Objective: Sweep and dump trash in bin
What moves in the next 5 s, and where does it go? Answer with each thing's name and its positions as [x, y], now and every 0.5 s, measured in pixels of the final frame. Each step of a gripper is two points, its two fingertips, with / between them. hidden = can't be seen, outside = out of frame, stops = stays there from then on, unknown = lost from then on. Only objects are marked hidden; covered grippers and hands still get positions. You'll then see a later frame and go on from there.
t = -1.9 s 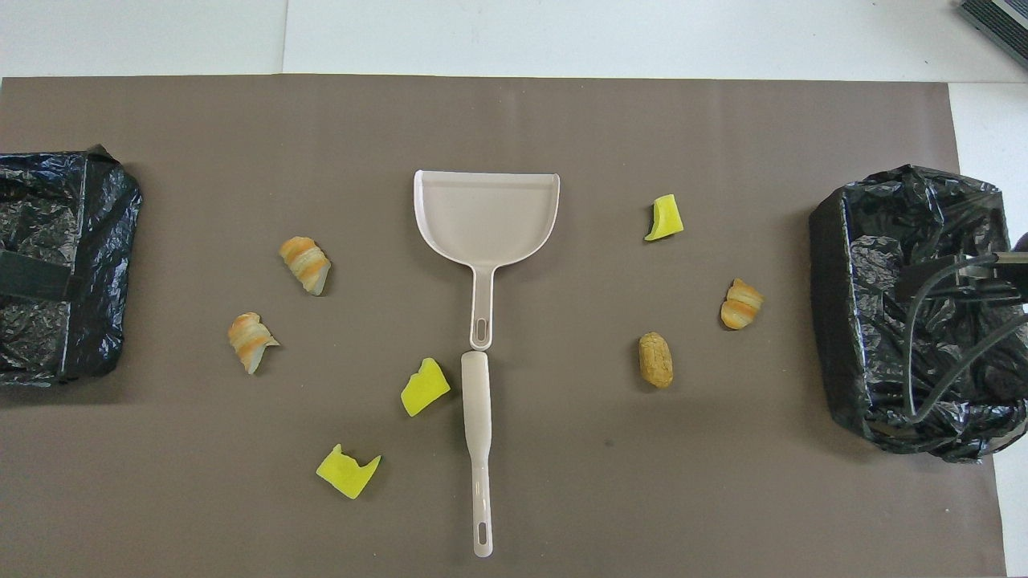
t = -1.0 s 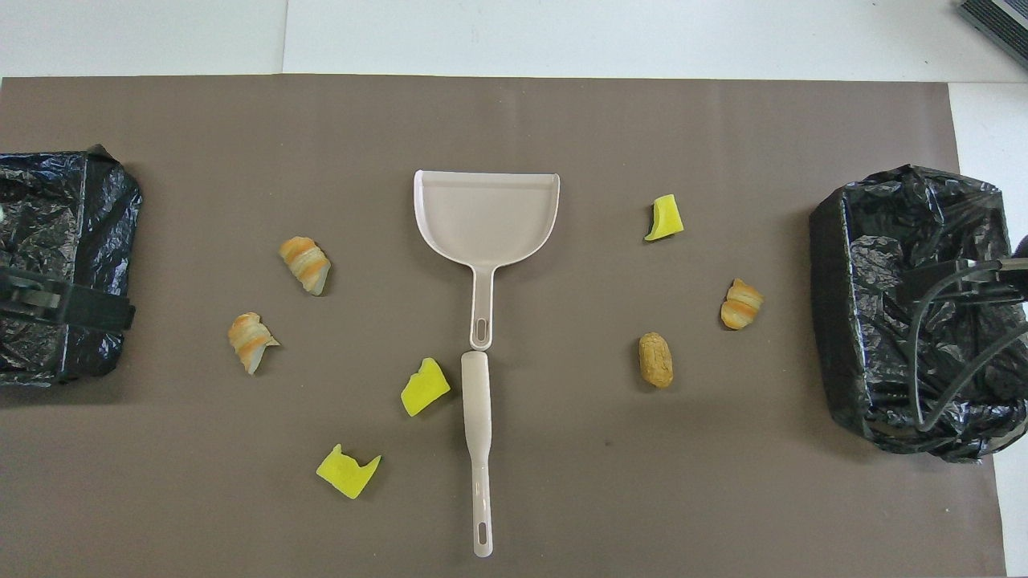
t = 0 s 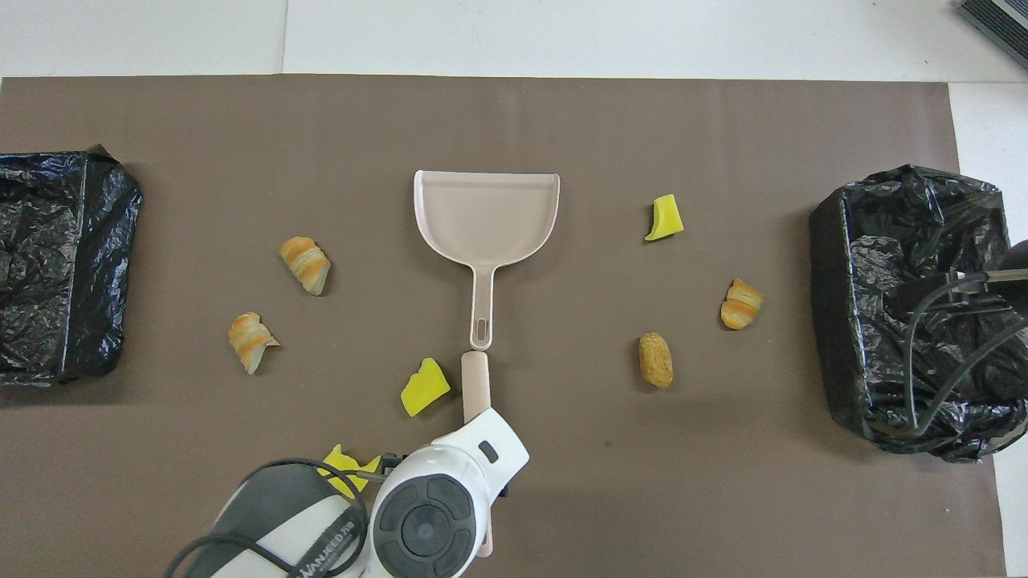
beige hand brush: [479, 448] [479, 448] [477, 448] [458, 445] [400, 432] [437, 442] [418, 442] [374, 413] [297, 378] [247, 355] [241, 288]
yellow sponge chunk: [424, 387] [424, 387] [424, 387] [424, 387] [424, 387] [420, 387] [404, 385] [364, 364] [306, 330] [310, 323] [310, 323]
robot's left gripper: [483, 467]/[416, 460] [510, 488]/[450, 484] [492, 484]/[469, 483] [466, 481]/[449, 479] [404, 464]/[385, 462] [445, 482]/[427, 480] [430, 477]/[412, 476] [392, 449]/[374, 450] [298, 402]/[280, 402] [255, 411]/[235, 412] [227, 333]/[210, 329]
robot's right gripper: [979, 303]/[897, 305] [981, 305]/[898, 307] [981, 305]/[898, 307] [981, 305]/[898, 307] [954, 311]/[873, 313] [842, 285]/[765, 283] [839, 281]/[762, 280] [798, 286]/[724, 285] [751, 290]/[679, 286] [625, 300]/[559, 290] [540, 293]/[479, 284]

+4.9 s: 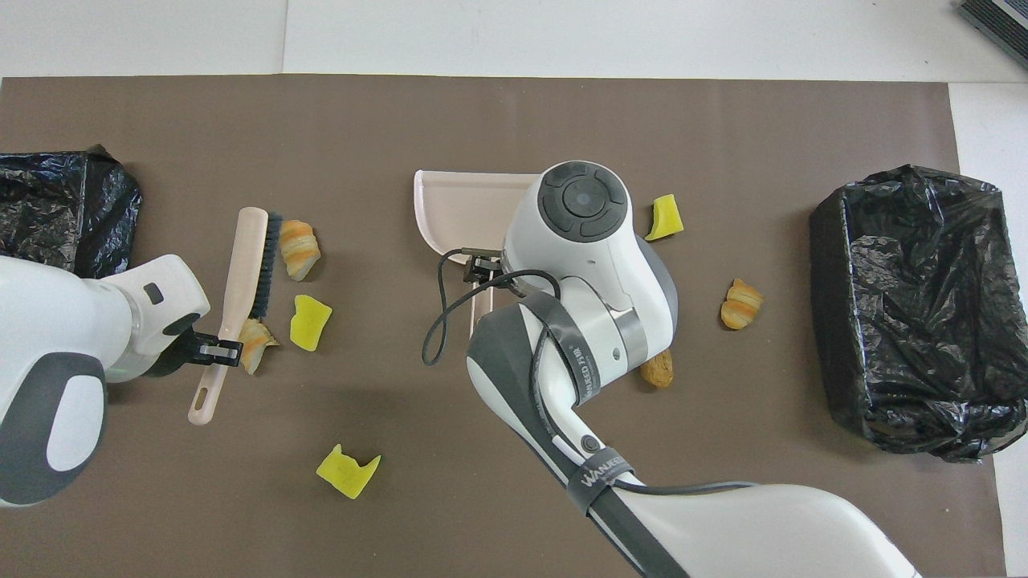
beige dustpan: [485, 230] [485, 230] [485, 230] [485, 230] [484, 231] [496, 224] [534, 223] [547, 262] [540, 291] [511, 310] [509, 315]
beige hand brush: [239, 305] [246, 222] [234, 247] [229, 316] [194, 353] [155, 388] [201, 412] [279, 425] [314, 442] [291, 483] [329, 529]
striped croissant piece: [297, 249] [297, 249] [299, 258] [323, 307] [327, 316] [328, 316] [328, 316] [336, 311] [353, 302] stops
striped croissant piece: [251, 342] [251, 342] [251, 342] [251, 342] [251, 342] [251, 342] [252, 342] [304, 346] [340, 347] stops
yellow sponge chunk: [310, 323] [310, 323] [310, 323] [319, 356] [321, 364] [321, 364] [321, 364] [338, 369] [369, 377] stops
robot's left gripper: [237, 353]/[219, 350] [225, 263]/[211, 254] [203, 274]/[195, 261] [192, 345]/[185, 331] [171, 395]/[156, 384] [141, 430]/[122, 429] [210, 447]/[191, 450] [305, 452]/[287, 457] [342, 460]/[325, 468] [322, 502]/[306, 515] [371, 542]/[359, 559]
robot's right gripper: [551, 292]/[489, 282] [522, 302]/[462, 295] [515, 319]/[459, 318] [515, 306]/[466, 305] [497, 301]/[474, 301] [519, 296]/[499, 298] [604, 273]/[587, 286] [646, 279]/[639, 298] [632, 295]/[629, 314] [598, 307]/[596, 326] [598, 309]/[596, 328]

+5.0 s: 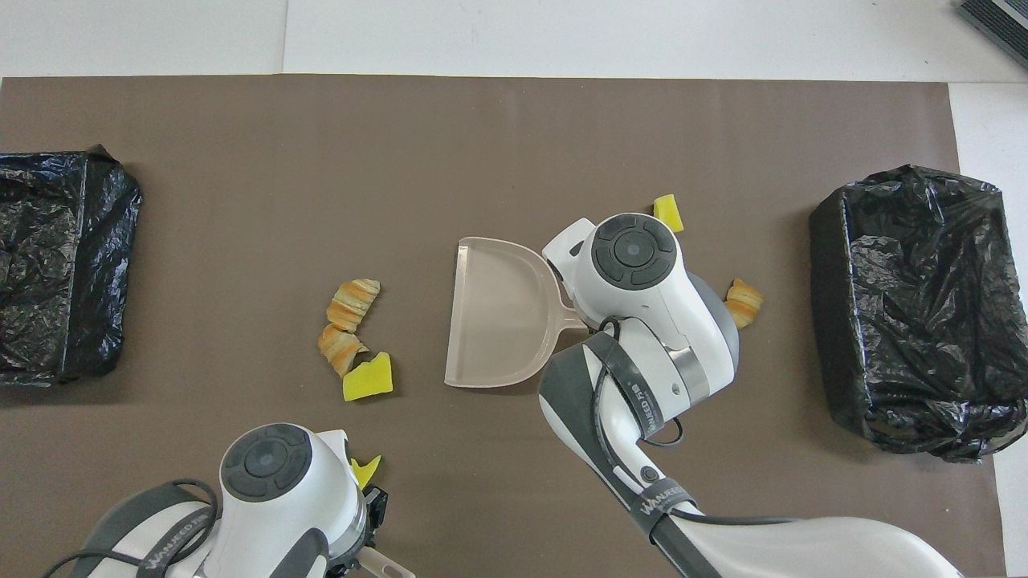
beige hand brush: [326, 531] [368, 499] [373, 406] [406, 393] [462, 395] [386, 323] [278, 285] [328, 314] [428, 367] [460, 391] [404, 426]
striped croissant piece: [353, 302] [353, 302] [353, 281] [353, 270] [353, 270] [353, 270] [354, 270] [381, 272] [493, 283] [518, 285] [530, 270]
striped croissant piece: [340, 347] [340, 347] [334, 321] [355, 311] [368, 308] hidden [368, 309] [383, 319] [475, 336] [499, 338] [502, 332]
yellow sponge chunk: [369, 377] [370, 377] [384, 324] [412, 283] [427, 279] [427, 279] [427, 279] [431, 281] [519, 316] [536, 323] [549, 309]
notched yellow sponge chunk: [347, 472] [363, 450] [380, 361] [433, 347] [498, 350] [496, 348] [496, 348] [497, 348] [512, 346] [519, 339] [530, 322]
robot's left gripper: [367, 542]/[355, 559] [415, 495]/[407, 512] [414, 420]/[403, 434] [426, 423]/[409, 427] [478, 430]/[460, 430] [385, 360]/[367, 359] [273, 326]/[257, 323] [333, 350]/[317, 347] [438, 402]/[421, 399] [476, 434]/[459, 431] [410, 459]/[389, 458]

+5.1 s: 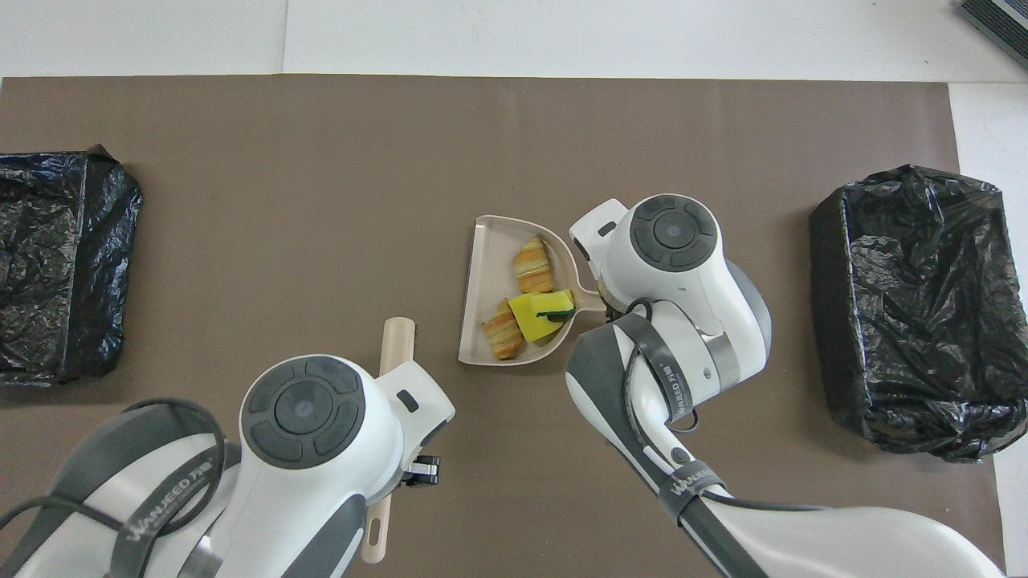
beige dustpan: [525, 294] [632, 264] [782, 257] [929, 286] [983, 298] [971, 293] [978, 302] [986, 306] [1001, 318] [1010, 331] [943, 301]
beige hand brush: [387, 435] [421, 515] [470, 547] [486, 556] stops
striped croissant piece: [533, 267] [637, 237] [781, 229] [928, 255] [956, 263] [894, 257] [873, 263] stops
striped croissant piece: [503, 331] [600, 302] [743, 297] [891, 330] [927, 337] [878, 327] [865, 333] stops
yellow sponge chunk: [553, 305] [666, 279] [828, 272] [924, 286] hidden [957, 300] [934, 306] [932, 307] [930, 317] [932, 331] hidden
notched yellow sponge chunk: [533, 318] [636, 291] [785, 287] [935, 316] [969, 321] [915, 310] [894, 314] [894, 316] [893, 325] [893, 339] [893, 339]
robot's left gripper: [397, 476]/[376, 475] outside outside outside outside [430, 463]/[358, 458] [246, 337]/[159, 333] [161, 295]/[64, 285] [135, 290]/[38, 277] [128, 291]/[31, 278] [126, 291]/[29, 278]
robot's right gripper: [616, 292]/[613, 311] [693, 254]/[687, 274] [886, 255]/[883, 276] outside outside outside outside outside outside outside outside

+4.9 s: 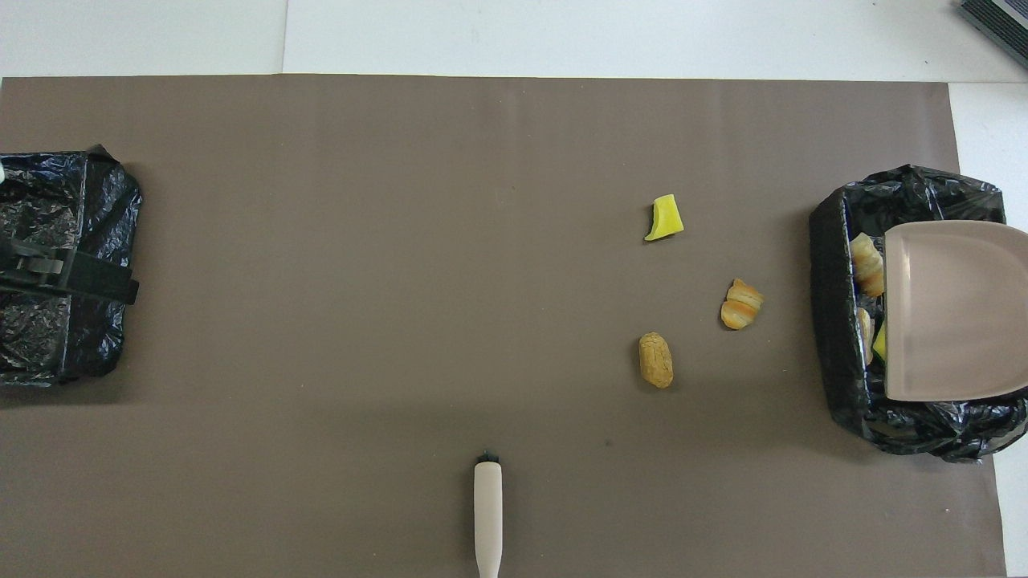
beige dustpan: [972, 311] [834, 261] [708, 210] [598, 181] [518, 196] [479, 210] [477, 212] [482, 222] stops
robot's left gripper: [126, 291]/[29, 278] [126, 291]/[29, 278] [129, 291]/[32, 278] [128, 293]/[30, 280] [128, 293]/[30, 280] [127, 293]/[29, 280] [128, 282]/[30, 270] [135, 267]/[39, 255] [207, 253]/[119, 240] [378, 254]/[305, 256] [463, 268]/[399, 272]
robot's right gripper: outside [966, 269]/[960, 293] [786, 267]/[767, 282] [641, 256]/[619, 260] [531, 267]/[510, 268] [491, 279]/[471, 278] [488, 281]/[469, 280] [499, 288]/[467, 287] [546, 279]/[483, 276] [620, 340]/[549, 343] [590, 500]/[520, 505]

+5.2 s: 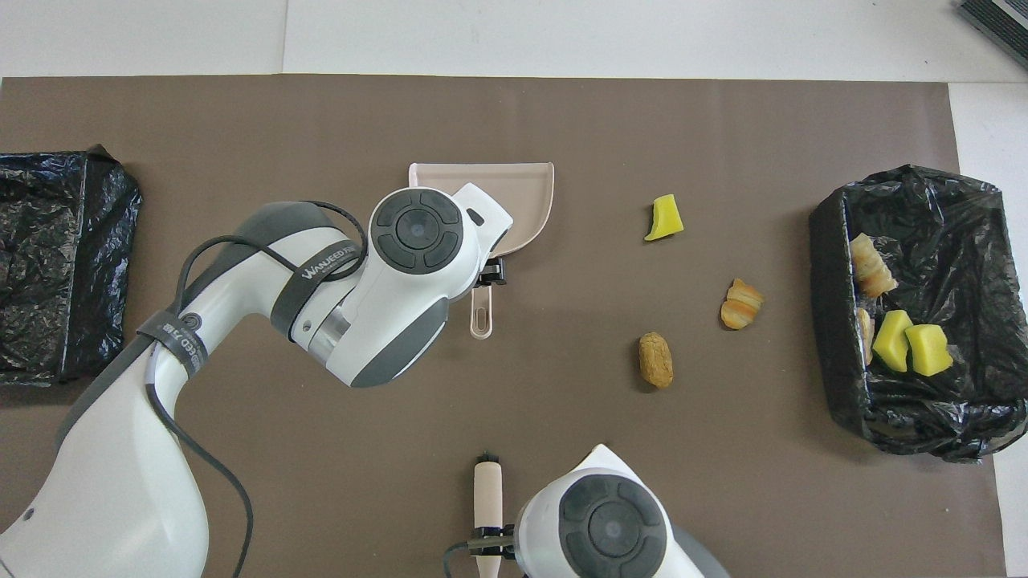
beige dustpan: [482, 222] [482, 222] [481, 221] [473, 215] [455, 214] [441, 254] [468, 300] [473, 316] stops
beige hand brush: [488, 556] [488, 556] [488, 556] [489, 556] [498, 548] [527, 506] [635, 472] [672, 450] [694, 461] [700, 484] [700, 490]
robot's left gripper: [482, 278]/[420, 282] [499, 286]/[440, 291] [500, 284]/[463, 288] [489, 281]/[469, 283] [419, 276]/[400, 266] [370, 289]/[361, 269] [392, 322]/[387, 301] [394, 335]/[390, 313] [396, 355]/[385, 304] [306, 374]/[263, 316] [234, 345]/[163, 313]
robot's right gripper: [571, 540]/[501, 541] outside outside outside outside [535, 552]/[517, 550] [655, 489]/[651, 489] [662, 461]/[661, 461] [719, 474]/[685, 468] [716, 514]/[669, 497] [702, 481]/[652, 463]

